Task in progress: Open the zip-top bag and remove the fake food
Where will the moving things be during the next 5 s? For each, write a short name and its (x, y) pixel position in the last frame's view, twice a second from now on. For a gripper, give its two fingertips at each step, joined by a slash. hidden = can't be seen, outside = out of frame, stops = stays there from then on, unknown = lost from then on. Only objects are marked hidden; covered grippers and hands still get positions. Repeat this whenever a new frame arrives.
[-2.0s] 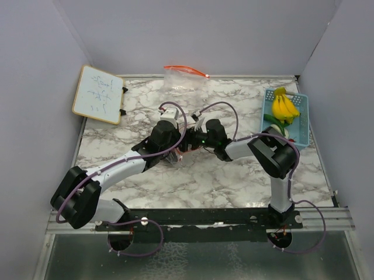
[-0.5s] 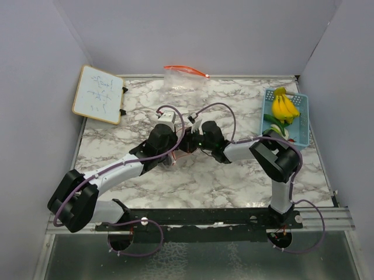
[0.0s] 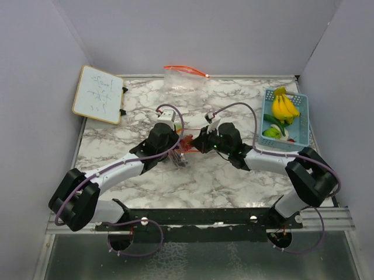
clear zip-top bag with orange zipper: (182, 145) (186, 144) (188, 143) (189, 143) (189, 143) (189, 143) (189, 143) (190, 142) (188, 143) (185, 145) (184, 146)
red grape bunch: (186, 143) (200, 132) (213, 119) (240, 108) (265, 108) (270, 115) stops
dark round fake fruit: (176, 157) (177, 157) (178, 157) (178, 157) (178, 157) (178, 157) (178, 157) (179, 156) (178, 155) hidden (188, 150)
green round fake fruit: (176, 129) (180, 131) (182, 131) stops
robot's left gripper: (178, 136)/(178, 136) (181, 135)/(181, 135) (183, 137)/(183, 137) (184, 138)/(184, 138) (184, 138)/(184, 138) (184, 138)/(184, 138) (185, 138)/(185, 138) (189, 137)/(189, 137) (188, 134)/(188, 134) (187, 136)/(187, 136) (185, 136)/(185, 136)
robot's right gripper: (191, 142)/(191, 141) (202, 133)/(203, 133) (213, 121)/(214, 121) (247, 100)/(248, 100) (273, 104)/(274, 104) (281, 111)/(282, 112) (273, 103)/(287, 106) (214, 119)/(215, 118) (191, 145)/(191, 145) (178, 160)/(188, 153) (180, 159)/(188, 153)

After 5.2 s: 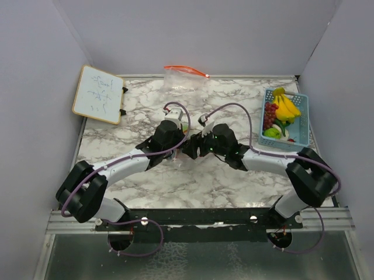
dark round fake fruit: (188, 150) (240, 111) (263, 125) (281, 129) (285, 132) (287, 135) stops
black grape bunch: hidden (186, 145) (186, 145) (187, 143) (187, 144) (185, 145) (184, 145) (182, 146) (178, 146) (178, 147) (181, 148)
robot's left gripper: (185, 136)/(185, 136) (185, 137)/(185, 137) (186, 137)/(186, 137) (189, 135)/(189, 135) (187, 135)/(187, 135) (187, 136)/(187, 136) (186, 137)/(186, 137) (173, 137)/(187, 138) (166, 139)/(166, 139) (170, 145)/(170, 145) (175, 146)/(176, 146)
robot's right gripper: (183, 150)/(192, 144) (231, 113)/(244, 111) (261, 124)/(274, 128) (284, 123)/(296, 131) (276, 117)/(293, 126) (209, 128)/(212, 127) (188, 145)/(190, 144) (185, 147)/(188, 146) (185, 145)/(189, 143) (182, 147)/(191, 143) (179, 146)/(185, 143)

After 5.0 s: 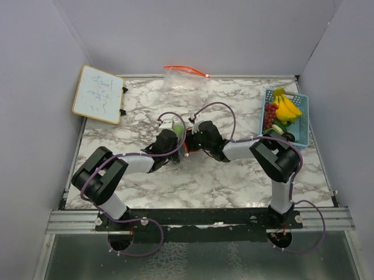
clear zip-top bag with orange zipper: (180, 145) (182, 145) (188, 143) (189, 143) (189, 143) (189, 143) (189, 143) (190, 144) stops
black grape bunch: (182, 148) (190, 146) (208, 137) (250, 121) (271, 125) (276, 126) stops
green round fake fruit: (178, 130) (179, 131) (182, 131) (183, 131) (183, 131) (183, 131) (183, 131) (184, 130) stops
robot's left gripper: (175, 146)/(176, 146) (175, 147)/(175, 147) (173, 147)/(173, 147) (173, 147)/(173, 147) (173, 147)/(173, 147) (174, 147)/(174, 147) (174, 146)/(174, 146) (172, 134)/(173, 134) (153, 138)/(170, 135) (163, 141)/(174, 137) (171, 142)/(177, 140)
robot's right gripper: (180, 146)/(185, 144) (189, 144)/(191, 143) (211, 128)/(213, 127) (254, 107)/(256, 107) (278, 110)/(280, 110) (280, 115)/(298, 123) (244, 115)/(253, 115) (223, 122)/(231, 120) (217, 124)/(226, 121) (215, 126)/(224, 123) (203, 137)/(210, 133)

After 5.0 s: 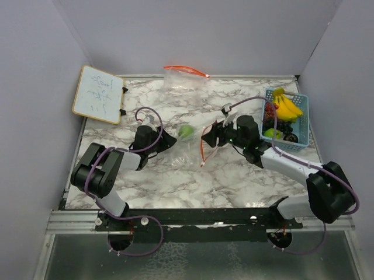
robot's left gripper: (171, 142)/(177, 139) (177, 143)/(182, 140) (181, 139)/(182, 139) (182, 134)/(182, 134) (180, 135)/(180, 135) (179, 137)/(180, 137) (178, 131)/(178, 131) (180, 135)/(180, 135) (176, 144)/(176, 144) (177, 144)/(177, 144) (179, 145)/(179, 145)
robot's right gripper: (203, 136)/(211, 132) (203, 154)/(210, 151) (201, 152)/(208, 149) (201, 149)/(208, 147) (203, 145)/(206, 145) (195, 129)/(197, 128) (192, 138)/(197, 135) (188, 144)/(195, 138) (185, 149)/(191, 144) (179, 143)/(189, 135) (174, 138)/(185, 129)

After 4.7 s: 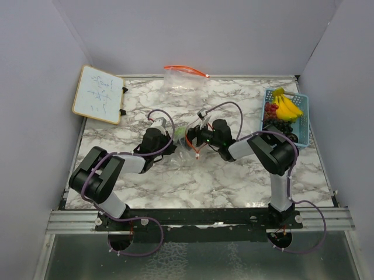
clear zip-top bag with orange zipper: (186, 145) (186, 144) (189, 144) (189, 144) (188, 144) (189, 144) (185, 144) (181, 144) (180, 144) (177, 141) (175, 140)
green round fake fruit: (181, 134) (182, 132) (188, 131) (187, 132) (184, 134) (184, 134) (179, 134) (174, 134) (173, 133) (180, 139) (185, 142)
robot's left gripper: (178, 145)/(178, 145) (179, 144)/(179, 144) (179, 142)/(179, 142) (173, 141)/(173, 141) (172, 141)/(172, 141) (173, 143)/(173, 143) (175, 144)/(175, 144) (175, 144)/(175, 144) (168, 142)/(168, 142) (161, 137)/(161, 137) (161, 134)/(161, 134)
robot's right gripper: (177, 141)/(188, 133) (176, 136)/(184, 130) (186, 137)/(195, 132) (209, 134)/(217, 130) (203, 141)/(209, 136) (195, 148)/(201, 144) (177, 140)/(185, 131) (173, 142)/(181, 132) (178, 138)/(182, 134) (182, 138)/(187, 133) (177, 141)/(185, 132)

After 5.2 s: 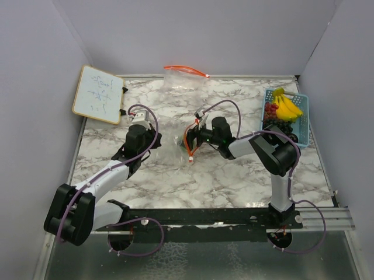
clear zip-top bag with orange zipper: (175, 141) (176, 142) (178, 142) (179, 141) (181, 141) (181, 141) (172, 130) (158, 123) (156, 122) stops
green round fake fruit: (185, 142) (186, 141) (217, 120) (261, 123) (282, 127) (284, 129) stops
robot's left gripper: (161, 134)/(161, 134) (161, 135)/(161, 135) (161, 137)/(162, 137) (163, 137)/(163, 137) (164, 138)/(165, 138) (165, 138)/(165, 138) (155, 126)/(155, 126) (130, 127)/(146, 117) (125, 123)/(142, 113) stops
robot's right gripper: (177, 143)/(186, 134) (181, 144)/(189, 137) (209, 122)/(220, 118) (265, 113)/(277, 118) (285, 121)/(296, 131) (281, 121)/(298, 133) (280, 112)/(299, 120) (258, 118)/(277, 121) (244, 122)/(263, 124) stops

